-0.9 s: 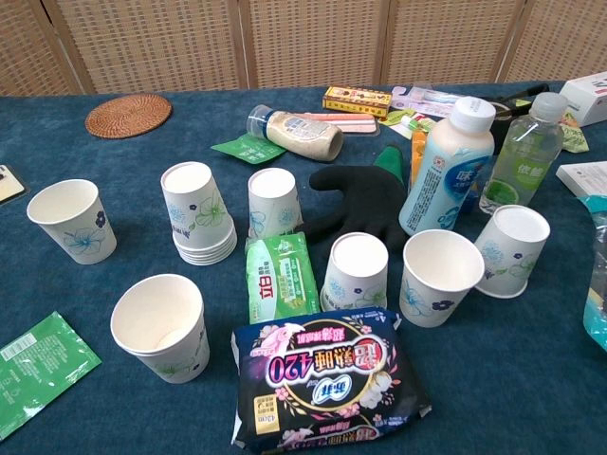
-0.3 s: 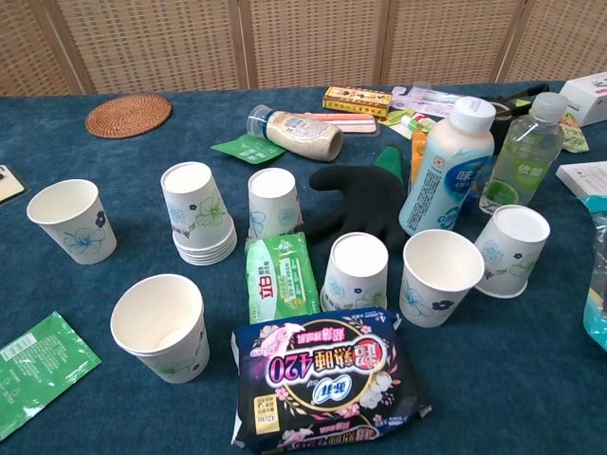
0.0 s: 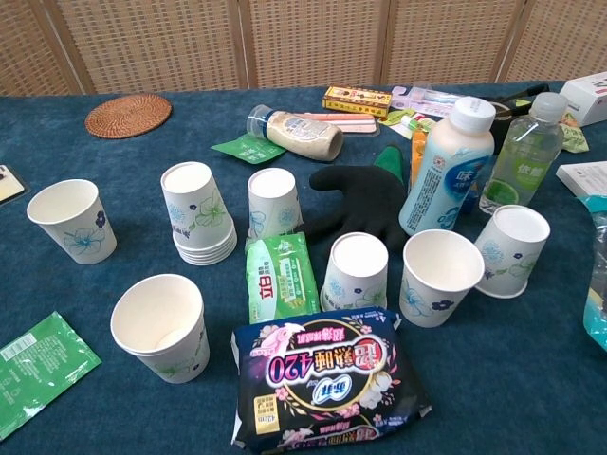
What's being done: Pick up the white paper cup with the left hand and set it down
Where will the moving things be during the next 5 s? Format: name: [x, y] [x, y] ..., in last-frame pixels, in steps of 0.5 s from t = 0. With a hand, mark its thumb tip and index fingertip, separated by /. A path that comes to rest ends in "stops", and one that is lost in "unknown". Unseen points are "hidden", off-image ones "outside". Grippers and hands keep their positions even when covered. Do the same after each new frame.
white paper cup with flower print: [73, 221] [73, 221] [73, 221] [68, 217] [42, 200] [39, 199] [60, 214] [85, 227] stops
five-fingered robot hand: outside outside [24, 240]/[79, 163] [61, 230]/[108, 163] [42, 207]/[90, 164] [42, 209]/[91, 183] [53, 229]/[121, 198] [85, 209]/[159, 160] [19, 221]/[85, 162] [6, 243]/[72, 184] [18, 253]/[81, 198]

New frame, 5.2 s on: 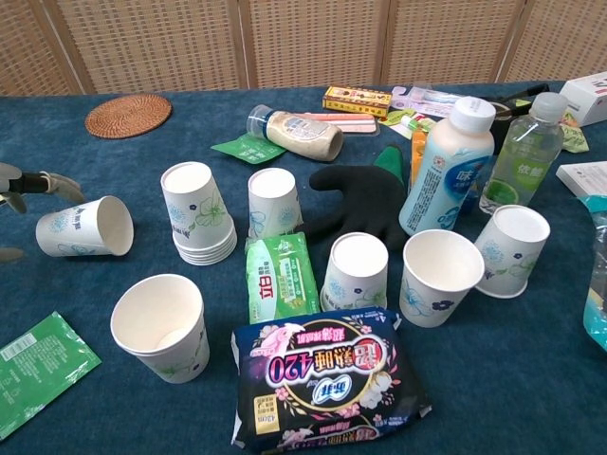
white paper cup with flower print: [85, 227] [85, 227] [87, 233] [78, 203] [49, 173] [40, 175] [67, 204] [80, 224] [86, 237] stops
five-fingered robot hand: [24, 254]/[84, 201] [30, 253]/[86, 202] [50, 251]/[83, 207] [42, 219]/[75, 180] [15, 181]/[54, 146] [12, 173]/[54, 147] [39, 195]/[91, 175] [40, 192]/[111, 167] [22, 165]/[106, 131] [0, 116]/[46, 81] outside

